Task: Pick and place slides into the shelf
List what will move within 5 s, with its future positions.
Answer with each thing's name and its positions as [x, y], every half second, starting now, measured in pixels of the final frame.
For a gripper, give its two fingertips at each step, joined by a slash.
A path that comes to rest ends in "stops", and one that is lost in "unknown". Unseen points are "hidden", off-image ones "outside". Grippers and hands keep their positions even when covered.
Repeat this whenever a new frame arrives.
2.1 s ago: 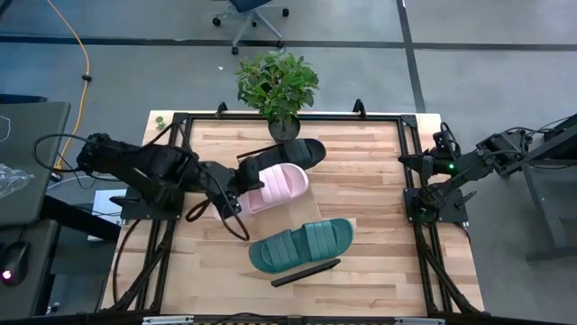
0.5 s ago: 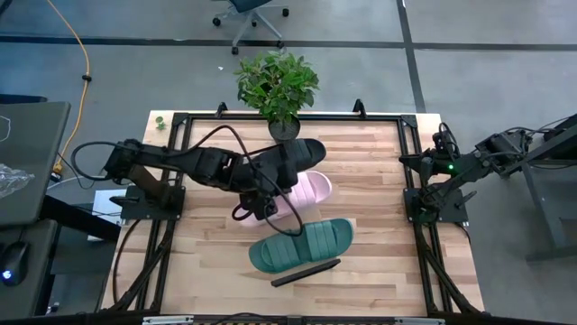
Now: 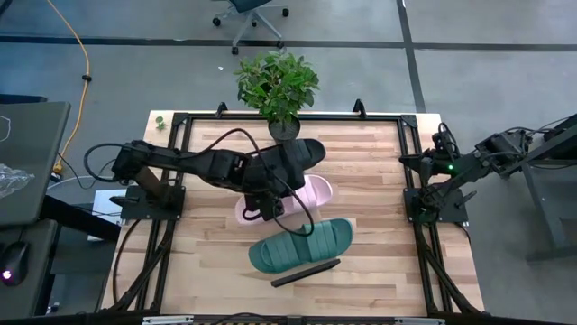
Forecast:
robot's left gripper: [293, 192]/[293, 192] [296, 193]/[296, 193] [295, 191]/[293, 192] [295, 189]/[290, 192] [280, 179]/[277, 182] [267, 171]/[265, 174] [250, 162]/[249, 163] [238, 145]/[238, 145] [239, 145]/[239, 145] [242, 141]/[242, 141] [226, 140]/[226, 140]
robot's right gripper: [398, 159]/[400, 158] [398, 160]/[400, 159] [398, 161]/[400, 159] [398, 161]/[400, 160] [398, 163]/[400, 161] [395, 166]/[396, 163] [406, 166]/[406, 165] [413, 164]/[413, 164] [395, 180]/[395, 180] [382, 156]/[382, 156] [393, 153]/[393, 153]

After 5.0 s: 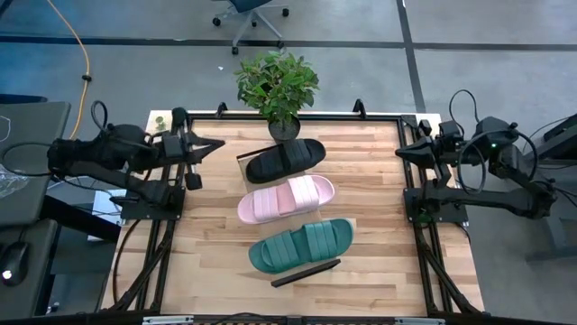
robot's left gripper: [226, 140]/[226, 140] [226, 155]/[226, 155] [219, 159]/[219, 159] [224, 168]/[224, 168] [224, 170]/[224, 170] [228, 181]/[228, 181] [225, 186]/[225, 186] stops
robot's right gripper: [393, 153]/[393, 153] [393, 150]/[393, 150] [395, 148]/[395, 148] [401, 146]/[401, 146] [404, 145]/[404, 145] [406, 146]/[406, 146] [394, 157]/[394, 157] [379, 162]/[379, 162] [375, 166]/[375, 166] [365, 160]/[365, 160] [362, 167]/[362, 167]

